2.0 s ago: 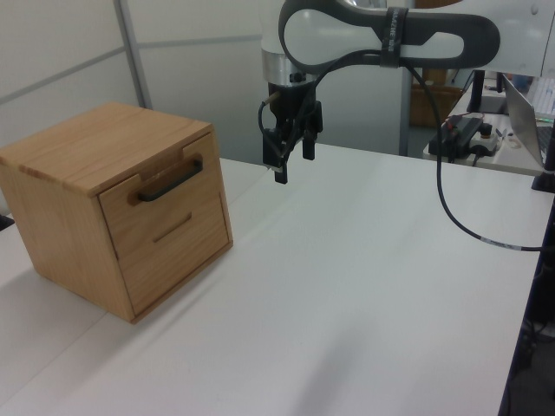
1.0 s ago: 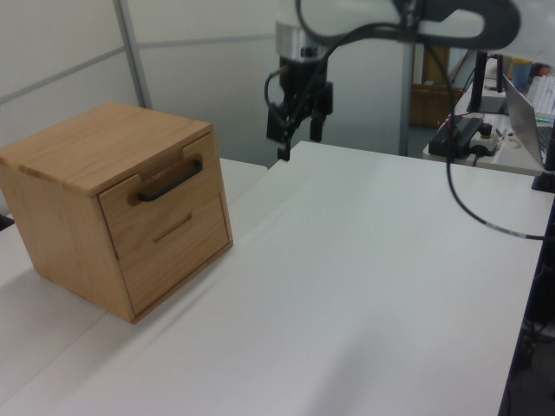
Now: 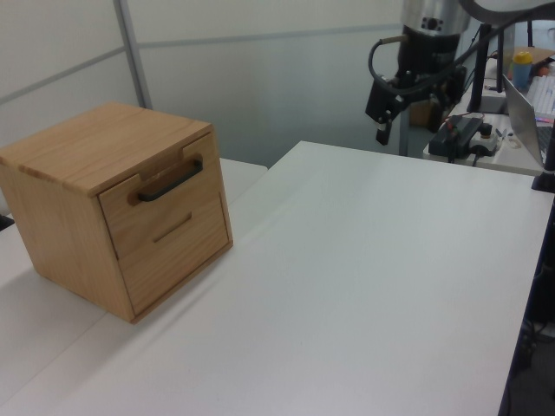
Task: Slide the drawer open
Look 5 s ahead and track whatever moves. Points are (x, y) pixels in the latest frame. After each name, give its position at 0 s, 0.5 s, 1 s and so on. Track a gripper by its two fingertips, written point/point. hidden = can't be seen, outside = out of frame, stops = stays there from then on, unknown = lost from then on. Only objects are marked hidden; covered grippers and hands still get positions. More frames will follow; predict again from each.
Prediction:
wooden drawer with black handle: (133, 182) (133, 182) (133, 182) (133, 182) (133, 182) (133, 182) (133, 182) (134, 182) (137, 183) (148, 187) (173, 197)
gripper: (428, 130)/(381, 141) (420, 151)/(365, 146) (366, 161)/(322, 136) (299, 169)/(264, 138) (234, 177)/(205, 145) (208, 188)/(181, 157) (209, 203)/(182, 175) (201, 195)/(180, 176) (190, 183)/(184, 177) (202, 186)/(195, 181) (240, 196)/(233, 192)

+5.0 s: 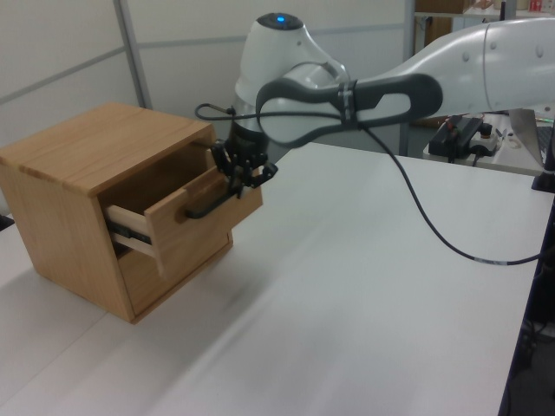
wooden drawer with black handle: (173, 197) (206, 208) (216, 212) stops
gripper: (240, 196)/(233, 192) (284, 199)/(275, 197) (313, 198)/(304, 196) (306, 164)/(282, 157) (308, 138)/(261, 133) (300, 138)/(259, 148) (301, 147)/(275, 168) (301, 152)/(280, 176) (301, 152)/(280, 176) (305, 147)/(285, 171) (311, 144)/(291, 168)

